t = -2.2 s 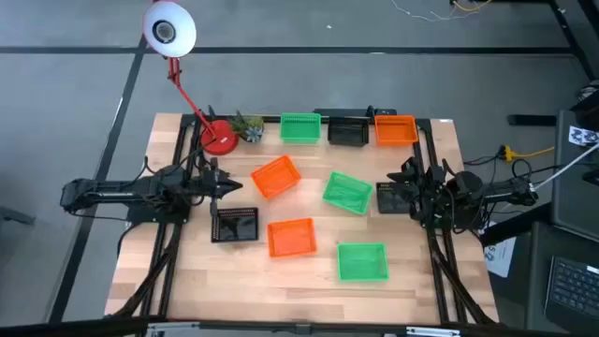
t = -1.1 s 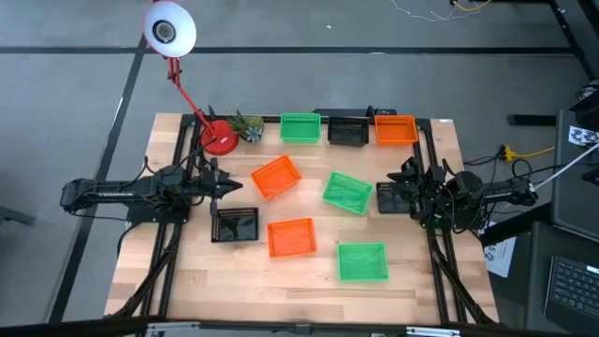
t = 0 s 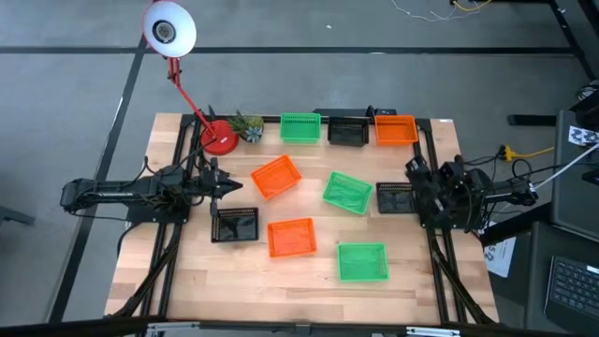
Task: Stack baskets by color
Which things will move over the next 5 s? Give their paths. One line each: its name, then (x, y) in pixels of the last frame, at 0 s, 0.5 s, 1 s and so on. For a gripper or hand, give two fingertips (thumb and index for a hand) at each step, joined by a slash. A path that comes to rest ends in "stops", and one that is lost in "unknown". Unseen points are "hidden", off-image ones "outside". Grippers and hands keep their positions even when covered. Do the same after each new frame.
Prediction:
black plastic basket: (397, 198) (397, 198) (397, 198) (397, 198) (397, 198) (397, 198) (397, 198) (398, 197) (398, 195) (385, 174) (370, 148)
robot's left gripper: (243, 185)/(243, 185) (241, 178)/(241, 178) (240, 172)/(240, 172) stops
robot's right gripper: (410, 183)/(405, 175) (437, 197)/(429, 188) (383, 205)/(384, 198) (394, 220)/(396, 213) (401, 218)/(402, 211) (398, 217)/(400, 210) (393, 218)/(395, 211) (396, 216)/(398, 212) (398, 214)/(398, 213) (396, 194)/(396, 194) (349, 160)/(349, 160)

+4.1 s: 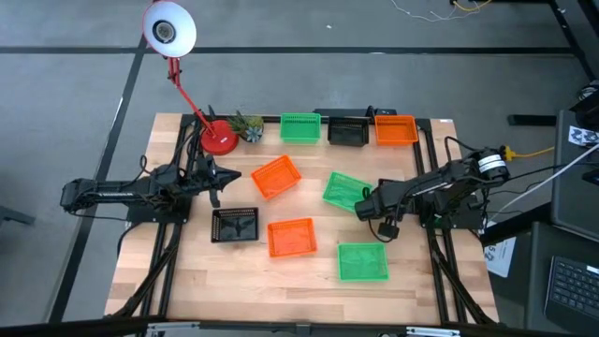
black plastic basket: (398, 195) (382, 168) (367, 142) (351, 116) (353, 116) (351, 120) (350, 123) (351, 124) stops
hand on the right: outside outside outside outside (376, 335)/(384, 327) outside outside (358, 320)/(365, 313) (358, 315)/(365, 307) (360, 330)/(362, 320) outside
robot's right gripper: (398, 212)/(398, 212) (388, 186)/(388, 186) (342, 152)/(342, 152) (345, 133)/(345, 133) (346, 134)/(346, 133) (350, 135)/(351, 128) (336, 137)/(337, 130) (326, 123)/(327, 116) (327, 127)/(328, 121) (324, 130)/(326, 124) (334, 160)/(335, 153)

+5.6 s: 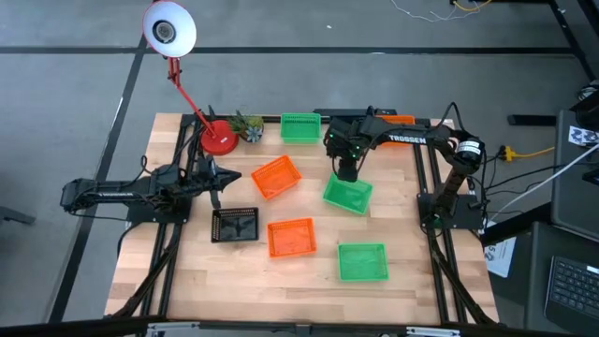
robot's left gripper: (241, 174)/(241, 174) (241, 173)/(241, 173) (241, 173)/(241, 173) (241, 173)/(241, 173) (241, 174)/(241, 174) (241, 174)/(241, 174) (241, 174)/(241, 174) (241, 174)/(241, 174) (241, 176)/(241, 176) (251, 172)/(251, 172) (290, 172)/(290, 174)
robot's right gripper: (344, 166)/(345, 160) (338, 162)/(338, 156) (338, 148)/(339, 142) (340, 157)/(341, 151) (356, 169)/(358, 162) (365, 187)/(366, 179) (370, 211)/(370, 203) (371, 221)/(372, 213) (373, 234)/(372, 225) (377, 229)/(377, 220) (381, 225)/(382, 217)

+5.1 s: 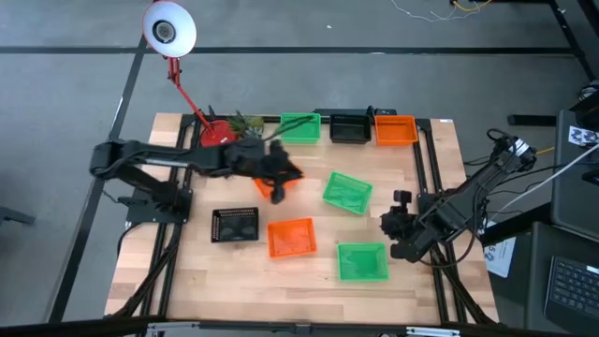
green plastic basket: (347, 193) (347, 193) (347, 193) (347, 194) (347, 195) (347, 195) (331, 166) (310, 131) (302, 118) (301, 121) (300, 124)
robot's left gripper: (304, 171)/(304, 174) (351, 172)/(351, 177) (350, 172)/(350, 176) (346, 174)/(346, 178) (345, 175)/(344, 181) (341, 179)/(341, 179) (307, 122)/(307, 122) (291, 98)/(291, 98) (291, 107)/(291, 107) (291, 104)/(291, 106) (295, 104)/(296, 107)
robot's right gripper: (381, 226)/(381, 217) (380, 231)/(380, 223) (386, 245)/(386, 237) (385, 247)/(385, 239) (385, 248)/(385, 239) (385, 248)/(385, 239) (385, 248)/(385, 240) (380, 241)/(381, 233) (376, 234)/(377, 226) stops

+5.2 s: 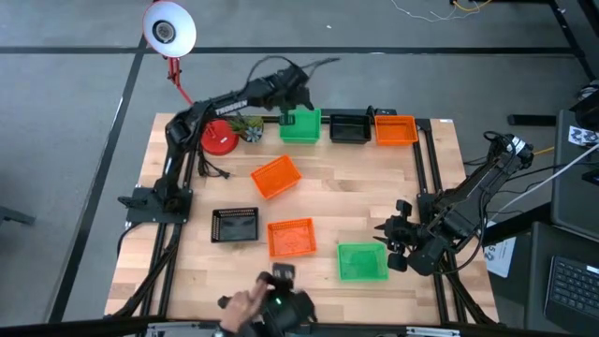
orange plastic basket: (276, 177) (276, 177) (276, 177) (276, 177) (276, 177) (276, 177) (276, 177) (276, 177) (309, 164) (330, 155) (330, 155)
orange plastic basket: (291, 238) (291, 238) (291, 238) (291, 238) (291, 238) (291, 238) (291, 238) (291, 238) (291, 238) (291, 238) (286, 219)
hand on the left: (260, 300)/(264, 280) (269, 311)/(273, 293) (263, 307)/(268, 289) (264, 314)/(267, 298) (264, 320)/(266, 306) (265, 327)/(266, 315) outside outside outside outside outside
robot's left gripper: (294, 96)/(294, 98) (303, 104)/(303, 104) (298, 106)/(298, 106) (302, 106)/(302, 106) (308, 153)/(308, 153) (305, 143)/(305, 143) (308, 154)/(308, 154) (280, 169)/(280, 169) (332, 169)/(332, 169) (298, 222)/(298, 222) (291, 234)/(291, 234)

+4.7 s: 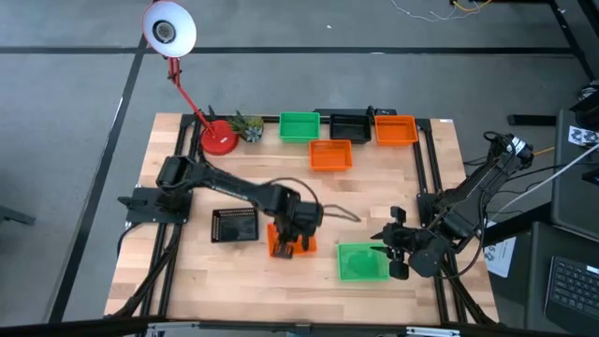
orange plastic basket: (291, 238) (283, 206) (278, 187) stops
green plastic basket: (362, 262) (362, 262) (362, 262) (362, 262) (362, 262) (362, 262) (357, 245) (339, 208) (334, 200) stops
robot's left gripper: (295, 240)/(295, 240) (289, 214)/(289, 214) (280, 179)/(280, 179) (289, 175)/(289, 175) (285, 191)/(285, 191) (270, 189)/(270, 189) (265, 186)/(265, 186) (266, 180)/(266, 180) (293, 179)/(293, 179) (337, 186)/(336, 189) (340, 182)/(339, 188)
robot's right gripper: (371, 247)/(372, 239) (371, 247)/(372, 239) (371, 247)/(372, 239) (370, 244)/(371, 236) (366, 269)/(366, 261) (362, 266)/(362, 260) (351, 245)/(352, 240) (324, 195)/(325, 189) (334, 215)/(334, 209) (370, 229)/(370, 223) (385, 224)/(385, 218)

